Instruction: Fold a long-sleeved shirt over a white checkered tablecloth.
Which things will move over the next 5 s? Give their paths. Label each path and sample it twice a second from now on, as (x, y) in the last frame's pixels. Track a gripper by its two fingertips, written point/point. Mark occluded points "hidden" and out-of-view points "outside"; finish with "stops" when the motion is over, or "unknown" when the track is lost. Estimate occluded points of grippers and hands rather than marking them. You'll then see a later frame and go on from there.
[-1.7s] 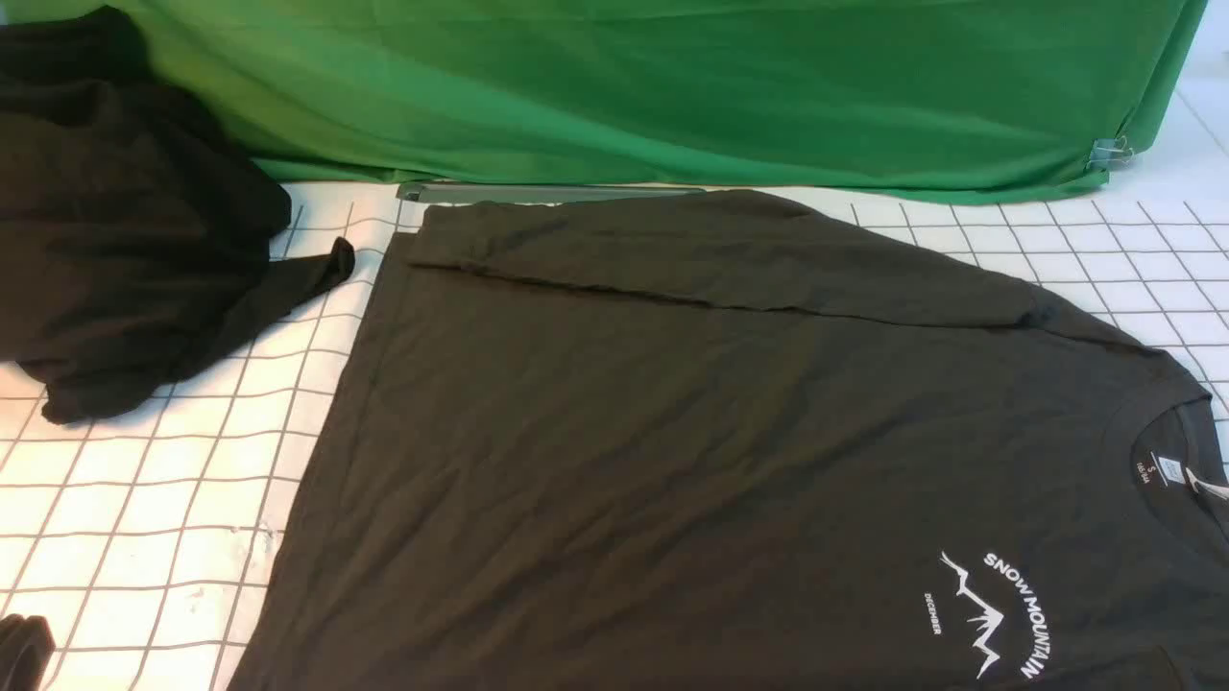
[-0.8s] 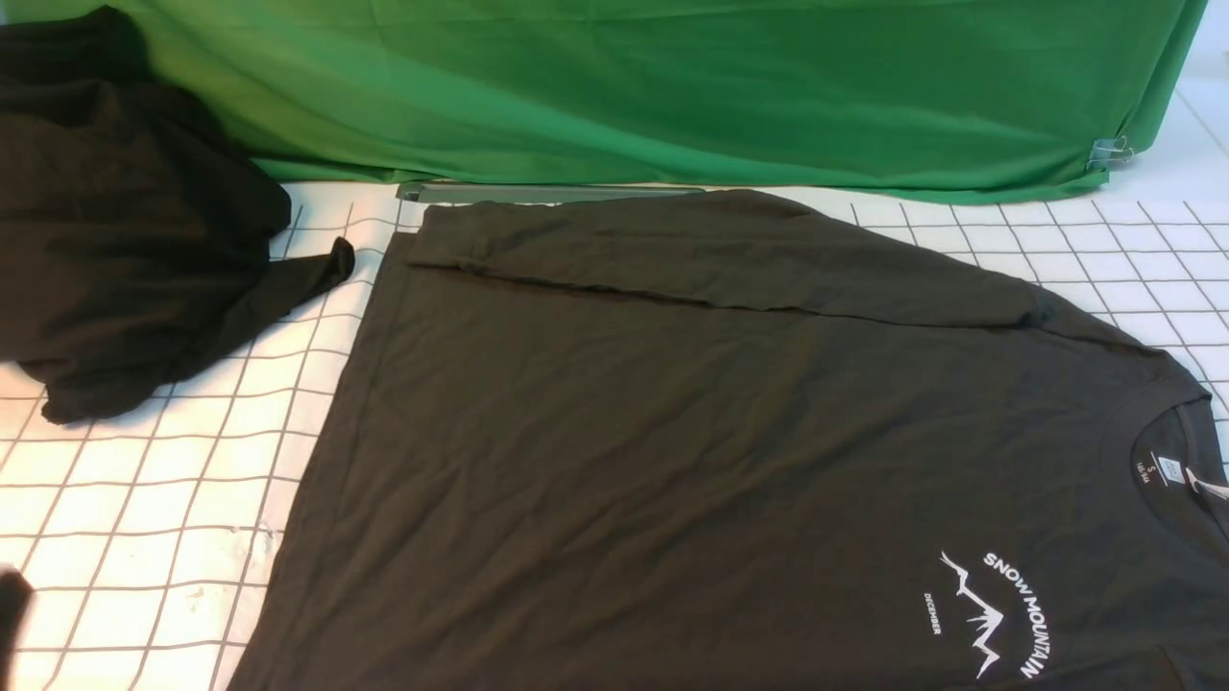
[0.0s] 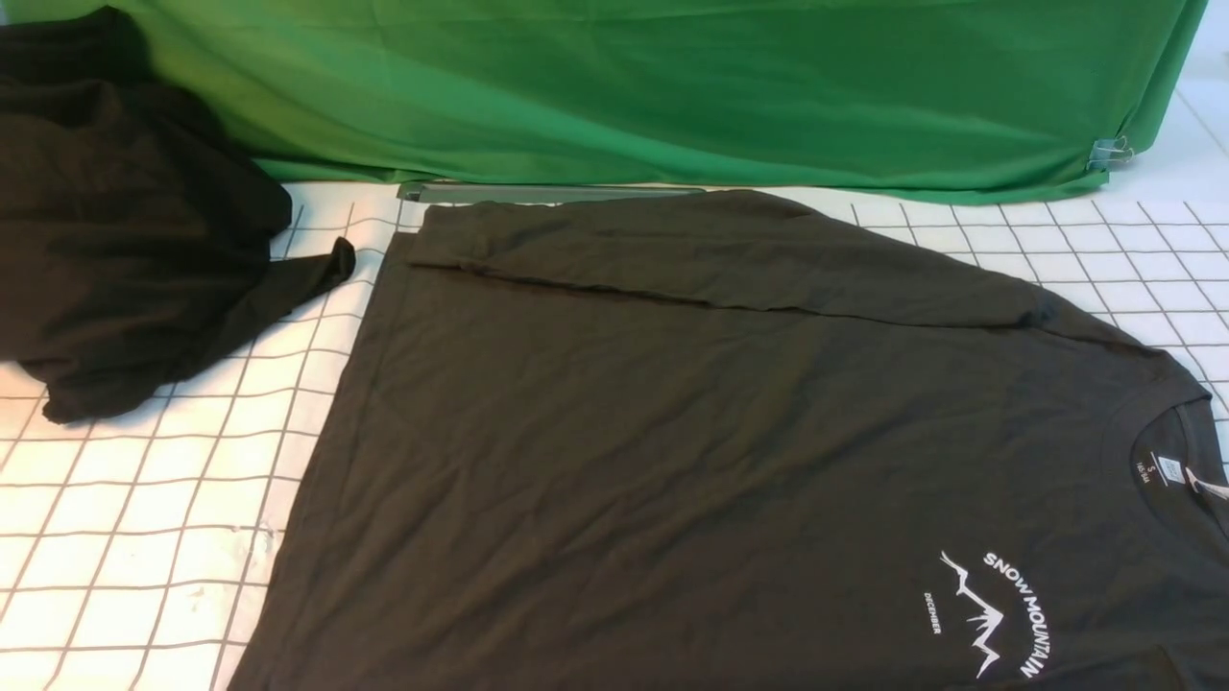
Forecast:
robot's left gripper: outside outside outside outside outside (439, 406)/(444, 408) (383, 308)/(387, 309) (380, 315)/(417, 328) (377, 193)/(442, 193) (419, 238)/(472, 234) (434, 247)/(446, 246)
robot's right gripper: outside outside (1156, 551)/(1158, 550) (1079, 561)/(1081, 560) (1078, 560)/(1080, 559) (1069, 523)/(1071, 522) (1065, 504)/(1067, 503) stops

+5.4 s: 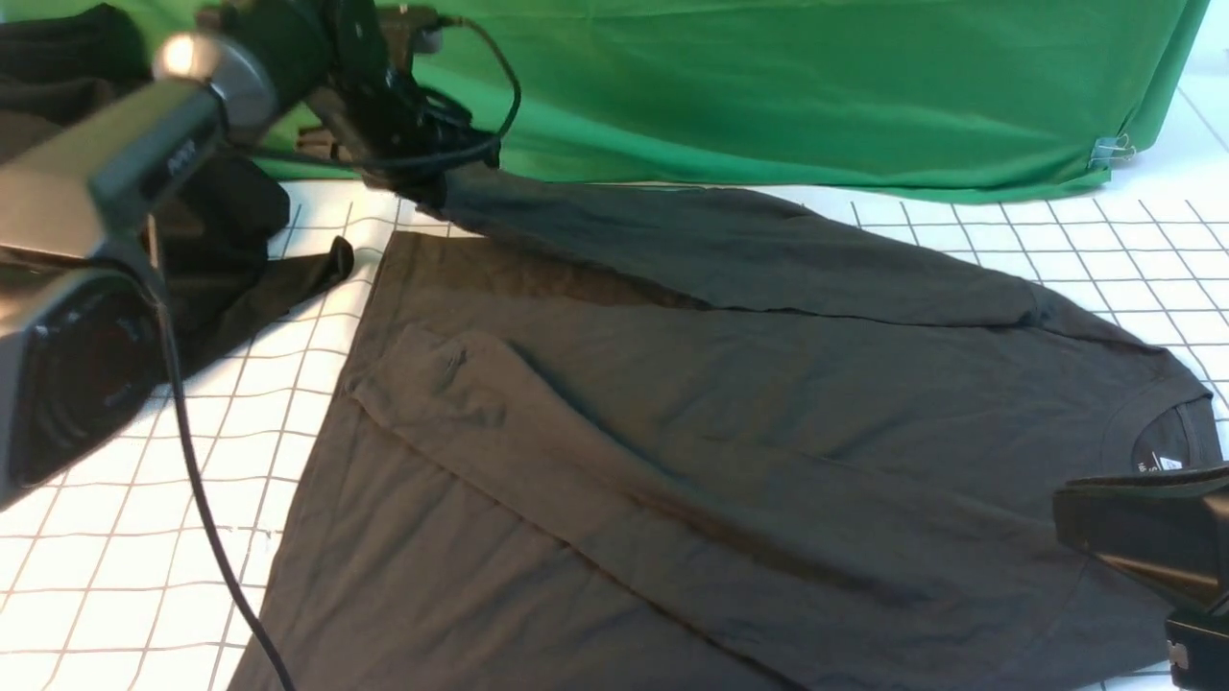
dark gray long-sleeved shirt: (728, 468) (726, 482) (720, 501) (720, 503) (720, 503) (720, 503) (712, 507) (699, 518) (694, 504) (697, 450) (700, 416)
robot's left gripper: (431, 190)/(436, 191) (385, 201)/(390, 201) (297, 441)/(304, 441) (247, 519)/(309, 521) outside outside outside outside outside (210, 319)/(215, 319) (298, 231)/(301, 231)
robot's right gripper: (1065, 513)/(1069, 511) (1101, 507)/(1106, 505) (1099, 499)/(1105, 497) (1096, 489)/(1103, 486) (1094, 486)/(1103, 482) (1079, 514)/(1088, 510) (984, 670)/(1000, 656) outside outside (946, 471)/(949, 467) (843, 292)/(847, 289)

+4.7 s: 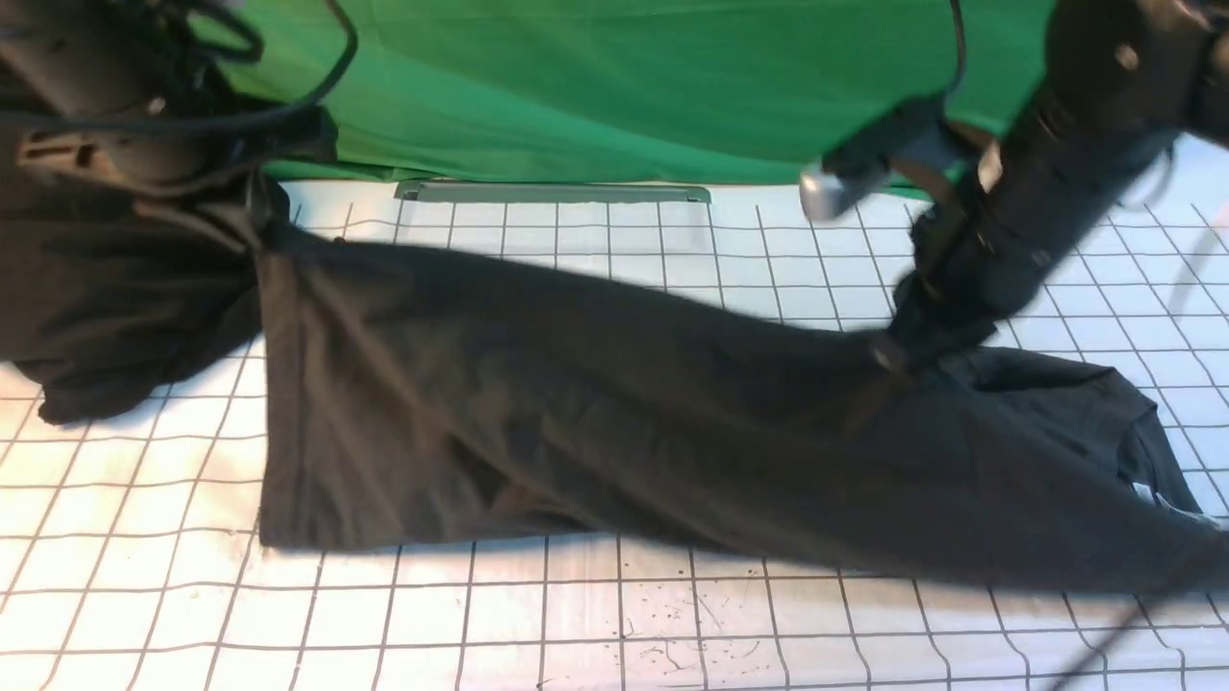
dark gray long-sleeved shirt: (695, 426) (703, 409) (703, 405) (701, 400) stops
robot's left gripper: (254, 231)/(258, 230) (324, 267)/(327, 267) (313, 276)/(316, 276) (317, 274)/(320, 274) (319, 272)/(322, 272) (321, 265)/(324, 265) (250, 235)/(306, 241) (419, 226)/(422, 226) (376, 300)/(377, 301) (360, 112)/(361, 112) (347, 485)/(348, 485)
robot's right gripper: (906, 358)/(910, 355) (807, 289)/(831, 272) (1011, 327)/(1015, 325) (996, 392)/(1046, 382) (1046, 312)/(1047, 312) (1015, 324)/(1039, 318) (1045, 279)/(1073, 273) (1105, 186)/(1118, 183) (1141, 257)/(1156, 254) outside (1174, 463)/(1204, 467)

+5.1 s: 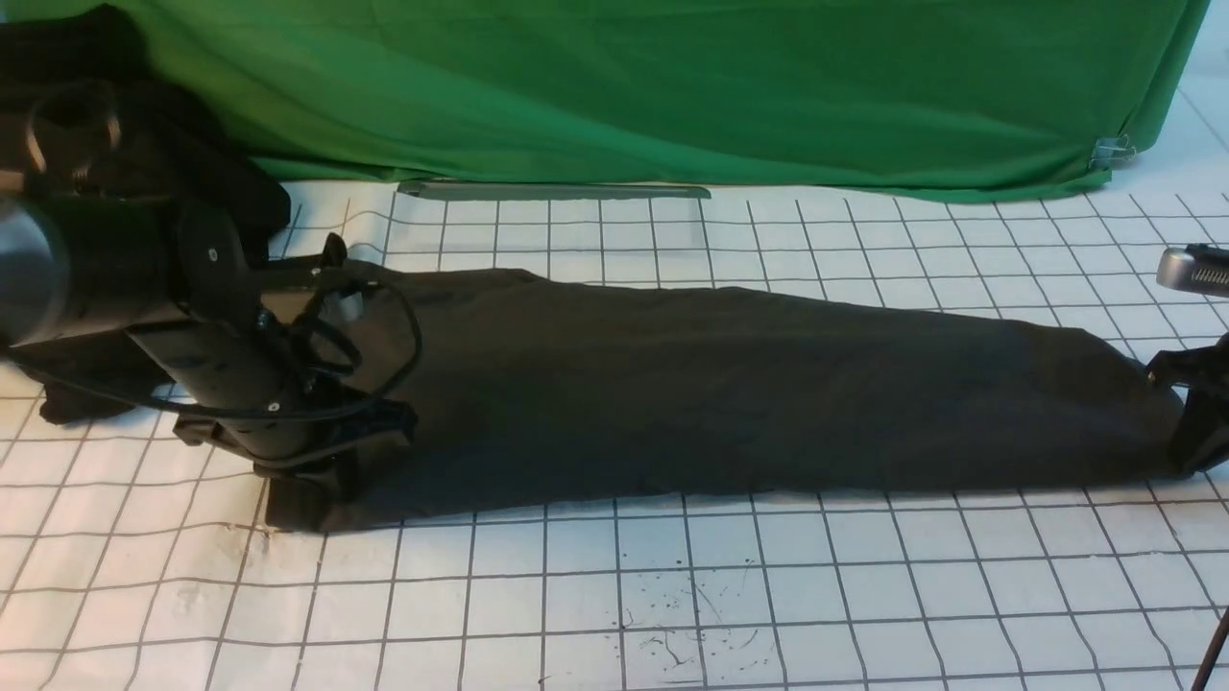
dark gray long-sleeved shirt: (697, 395) (705, 401) (704, 401) (728, 403) (813, 407) (727, 399) (688, 399) (660, 401) (638, 403) stops
robot's left gripper: (348, 491)/(349, 491) (350, 487)/(352, 487) (321, 386)/(323, 386) (311, 409)/(312, 409) (265, 381)/(267, 381) (272, 368)/(273, 368) (288, 364)/(289, 364) (292, 357)/(293, 357) (360, 335)/(361, 335) (456, 448)/(457, 448) (407, 434)/(408, 433)
robot's right gripper: (1181, 463)/(1193, 465) (1223, 468)/outside (1174, 387)/outside (1137, 446)/(1148, 447) outside (895, 257)/(900, 257) (549, 288)/(554, 288) (432, 380)/(474, 383) (734, 241)/(738, 240) (789, 418)/(790, 418) (846, 515)/(846, 515)

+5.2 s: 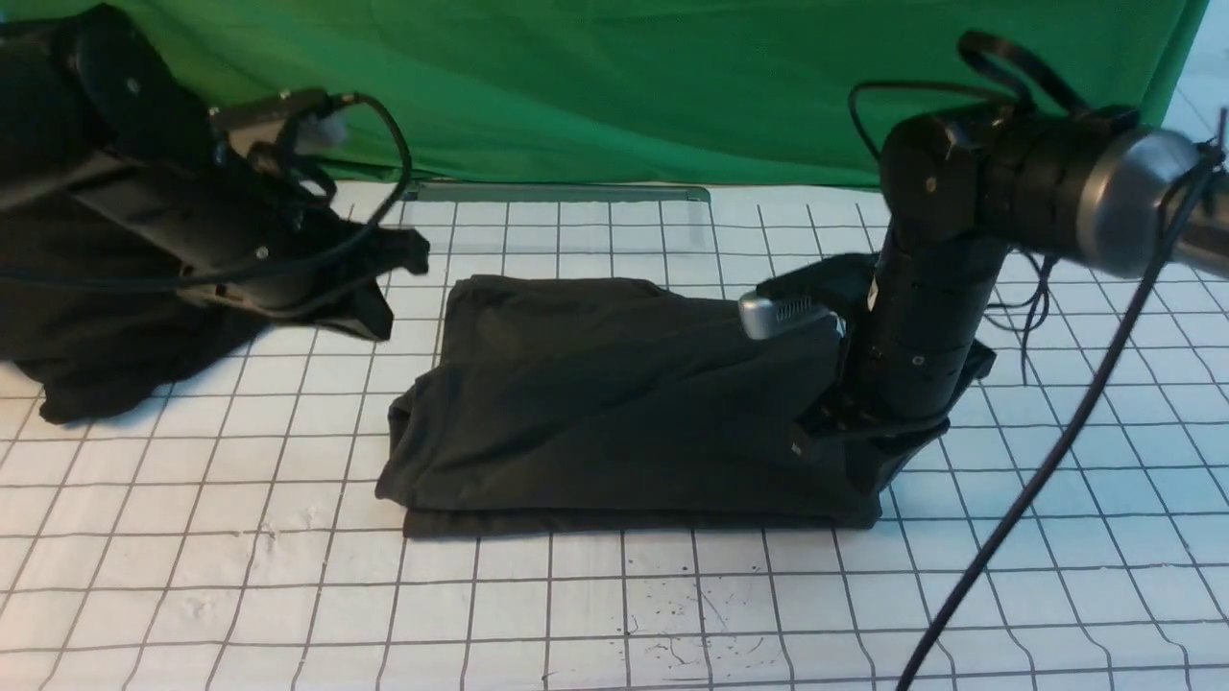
dark gray long-sleeved shirt: (638, 407) (638, 407) (638, 407) (632, 405) (616, 401) (616, 401) (616, 401) (618, 400) (624, 391) (632, 378) (634, 374)
robot's left gripper: (382, 324)/(383, 324) (417, 351)/(447, 349) (427, 379)/(460, 377) (416, 355)/(420, 355) (389, 347)/(405, 346) (393, 305)/(414, 305) (482, 493)/(483, 494) (474, 498)/(475, 498) (477, 494)/(478, 494) (475, 497)/(476, 497) (473, 390)/(474, 390)
robot's right gripper: (860, 488)/(860, 488) (868, 437)/(868, 437) (863, 431)/(863, 431) (861, 429)/(861, 429) (833, 398)/(834, 398) (758, 290)/(758, 290) (779, 295)/(819, 288) (746, 321)/(782, 314) (767, 264)/(771, 264) (768, 254)/(807, 253) (832, 315)/(834, 315)

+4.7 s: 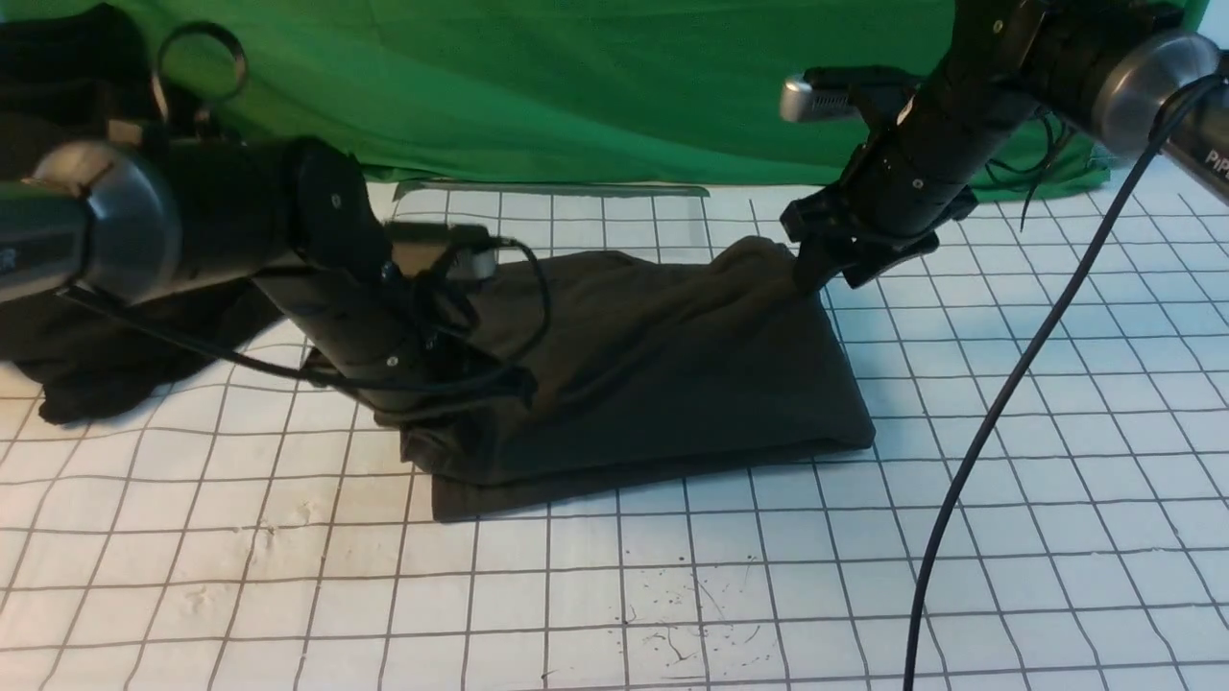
dark gray long-sleeved shirt: (634, 374) (634, 374) (634, 374) (642, 381) (649, 388) (694, 417) (737, 443) stops
robot's left gripper: (470, 445)/(471, 445) (483, 403)/(484, 403) (438, 404)/(439, 404) (295, 454)/(297, 454) (330, 468)/(331, 467) (379, 449)/(380, 449) (382, 353)/(383, 353) (129, 292)/(130, 292) outside outside outside
robot's right gripper: (802, 285)/(842, 280) (828, 355)/(829, 355) (918, 352)/(920, 351) (846, 373)/(900, 371) (824, 424)/(833, 424) (929, 527)/(944, 524) (1064, 366)/(1071, 364) outside outside outside outside

